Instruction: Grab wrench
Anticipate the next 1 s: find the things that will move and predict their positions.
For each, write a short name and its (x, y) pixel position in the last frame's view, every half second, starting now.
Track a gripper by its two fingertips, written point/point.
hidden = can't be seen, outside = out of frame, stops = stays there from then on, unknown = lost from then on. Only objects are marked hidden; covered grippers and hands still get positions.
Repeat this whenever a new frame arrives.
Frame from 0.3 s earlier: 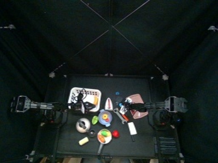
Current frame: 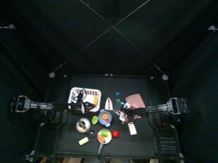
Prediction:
robot's right gripper: (117, 117)/(120, 110) (118, 121)/(122, 114) (119, 121)/(122, 115)

